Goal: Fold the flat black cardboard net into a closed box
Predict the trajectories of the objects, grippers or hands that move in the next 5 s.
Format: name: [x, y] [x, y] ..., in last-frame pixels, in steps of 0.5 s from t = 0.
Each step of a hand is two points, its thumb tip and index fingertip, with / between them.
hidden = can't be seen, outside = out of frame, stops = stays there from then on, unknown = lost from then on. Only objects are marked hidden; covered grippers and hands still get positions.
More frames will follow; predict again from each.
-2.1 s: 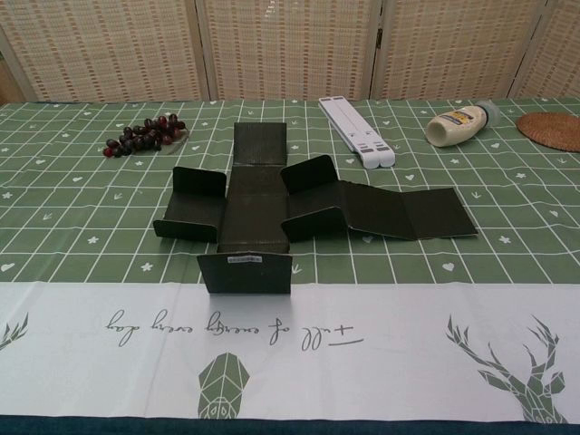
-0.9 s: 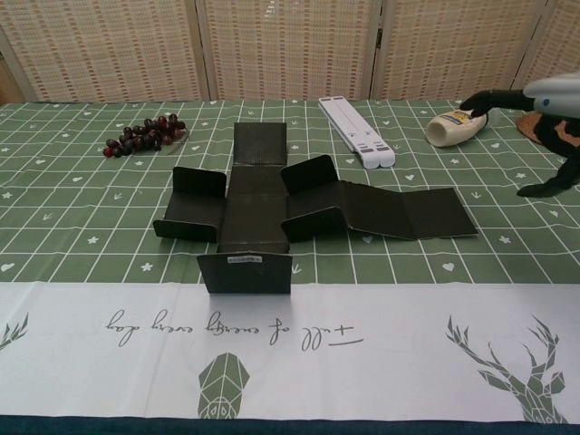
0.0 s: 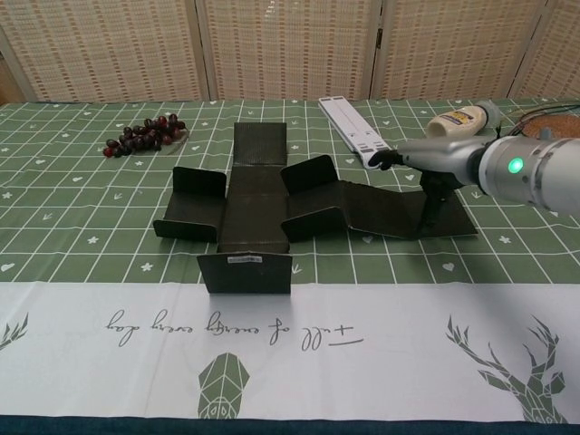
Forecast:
black cardboard box net: [286, 212] [286, 212] [287, 211] [287, 212] [283, 216] [279, 217] [273, 217] [274, 222] [273, 232] [265, 239] [258, 246]
left robot hand: outside outside outside outside [61, 179]/[97, 105] [112, 203]/[157, 121] [139, 221]/[183, 139] [171, 223]/[206, 133] [185, 226]/[214, 130] [185, 244]/[214, 152] [187, 264]/[216, 177]
right robot hand: [418, 234]/[369, 163] [379, 242]/[347, 172] [376, 239]/[343, 178] [378, 234]/[341, 178] [374, 234]/[335, 175] [366, 233]/[328, 172] [359, 231]/[320, 170] [352, 231]/[310, 170] [346, 221]/[288, 165] [337, 213]/[262, 168] [327, 208]/[239, 174]

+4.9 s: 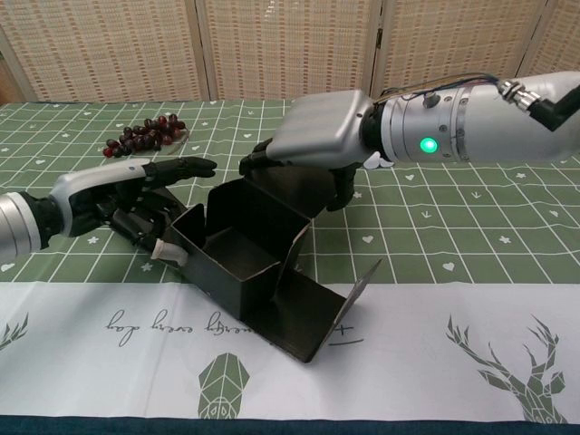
black cardboard box net: [258, 245] [256, 253] [251, 255] [244, 254] [243, 254] [236, 253] [197, 211] [168, 147] [158, 95] [148, 83] [152, 89]
left robot hand: [186, 260]/[215, 173] [190, 280]/[221, 192] [191, 286]/[217, 199] [191, 295]/[213, 211] [194, 297]/[215, 217] [186, 288]/[208, 209] [150, 244]/[169, 178] [119, 163]/[136, 119] [109, 95]/[126, 68] [104, 81]/[120, 57] [106, 99]/[121, 68]
right robot hand: [328, 208]/[241, 172] [324, 210]/[231, 183] [316, 208]/[220, 182] [303, 206]/[204, 179] [298, 201]/[194, 171] [305, 203]/[194, 150] [347, 155]/[256, 64] [374, 162]/[308, 56] [335, 167]/[287, 35] [308, 145]/[271, 5] [299, 115]/[265, 0]

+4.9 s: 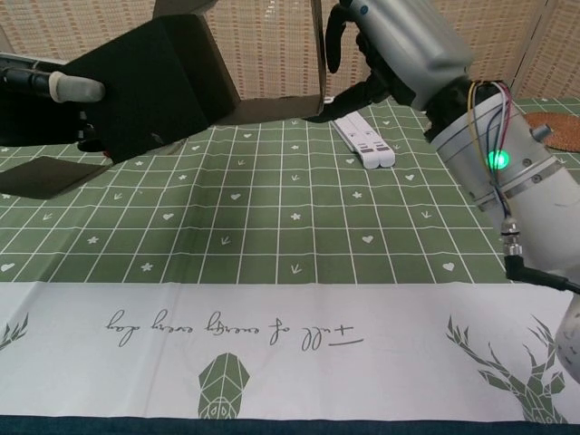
black cardboard box net: [150, 85] [160, 105] [166, 135] [173, 164] [187, 198] [204, 222] [207, 224] [208, 225] [213, 228] [216, 229] [218, 229]
left robot hand: [103, 92]/[118, 62] [115, 128]/[131, 92] [123, 159]/[140, 106] [136, 192]/[155, 130] [158, 236]/[179, 165] [176, 266]/[201, 188] [180, 266]/[204, 188] [180, 268]/[205, 188] [180, 268]/[203, 188] [181, 269]/[204, 188] [181, 267]/[208, 187]
right robot hand: [304, 118]/[270, 0] [278, 101]/[246, 0] [265, 126]/[223, 0] [258, 169]/[189, 51] [260, 213]/[183, 122] [264, 241]/[184, 171] [262, 249]/[196, 190] [266, 249]/[204, 199] [274, 251]/[214, 205] [274, 251]/[228, 214] [274, 242]/[243, 220]

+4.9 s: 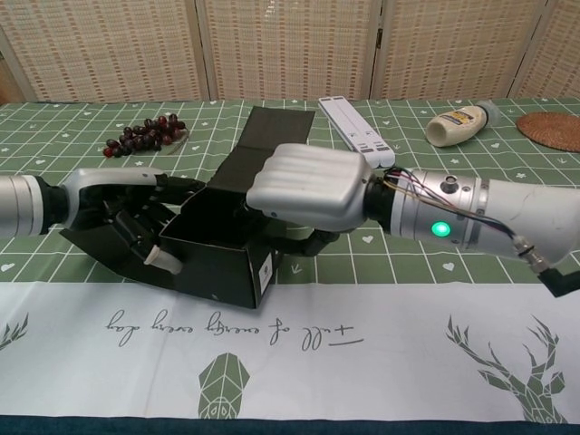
black cardboard box net: [216, 229] [229, 227] [231, 224] [232, 223] [227, 223] [221, 224] [216, 225] [223, 198] [253, 118] [269, 64] [252, 73]
left robot hand: [180, 268]/[206, 188] [182, 263]/[217, 186] [162, 241]/[201, 166] [140, 225]/[182, 150] [128, 214]/[172, 138] [123, 208]/[168, 132] [117, 203]/[162, 129] [101, 171]/[136, 96] [64, 126]/[68, 49] [80, 113]/[64, 38] [109, 110]/[96, 30]
right robot hand: [270, 242]/[240, 220] [291, 241]/[256, 220] [324, 218]/[267, 167] [349, 251]/[295, 166] [315, 278]/[295, 185] [275, 278]/[278, 189] [258, 279]/[267, 190] [254, 248]/[269, 172] [279, 163]/[308, 111] [297, 106]/[335, 68] [281, 121]/[319, 75]

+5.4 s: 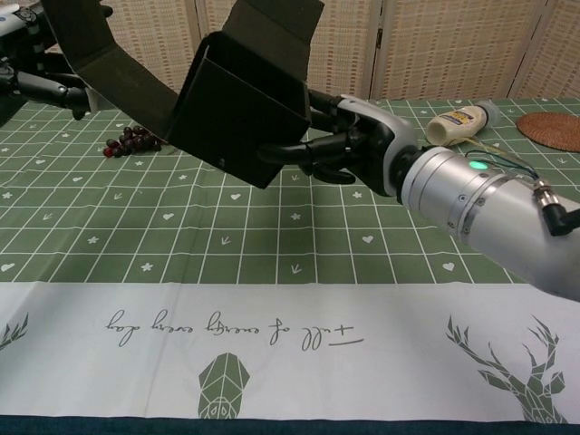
black cardboard box net: [229, 93] [226, 121] [229, 143] [242, 166] [250, 189] [253, 203] [254, 209] [253, 213] [250, 218] [249, 221] [253, 218]
left robot hand: [119, 100]/[111, 12] [132, 94]/[121, 0] [161, 122]/[167, 30] [191, 161]/[206, 105] [197, 205]/[218, 159] [200, 236]/[229, 190] [205, 250]/[236, 202] [203, 254]/[236, 200] [202, 257]/[232, 204] [201, 258]/[231, 206] [203, 255]/[231, 199]
right robot hand: [258, 152]/[295, 95] [247, 179]/[282, 115] [250, 202]/[279, 135] [261, 224]/[284, 155] [272, 243]/[289, 173] [277, 257]/[291, 186] [279, 265]/[292, 193] [278, 269]/[290, 196] [276, 275]/[287, 200] stops

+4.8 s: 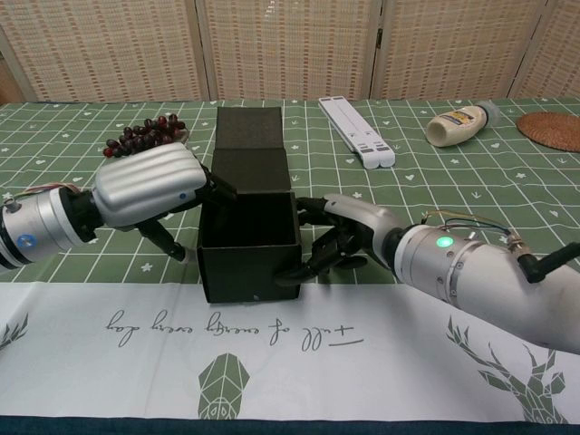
black cardboard box net: [249, 221] [259, 213] [264, 203] [252, 198] [250, 204] [251, 206] [251, 206] [251, 206] [258, 200] [259, 198] [245, 179]
left robot hand: [201, 258]/[231, 206] [200, 247]/[233, 188] [187, 231]/[233, 163] [166, 214]/[208, 117] [141, 210]/[175, 105] [150, 227]/[177, 122] [169, 254]/[190, 178] [201, 259]/[217, 187] [219, 259]/[227, 188] [220, 251]/[227, 190] [198, 237]/[210, 169]
right robot hand: [275, 279]/[286, 204] [282, 271]/[294, 197] [286, 260]/[300, 188] [276, 254]/[288, 181] [287, 252]/[299, 167] [342, 173]/[348, 88] [395, 96]/[404, 27] [407, 100]/[416, 31] [416, 111]/[425, 43] [414, 136]/[423, 73] [389, 153]/[401, 102]

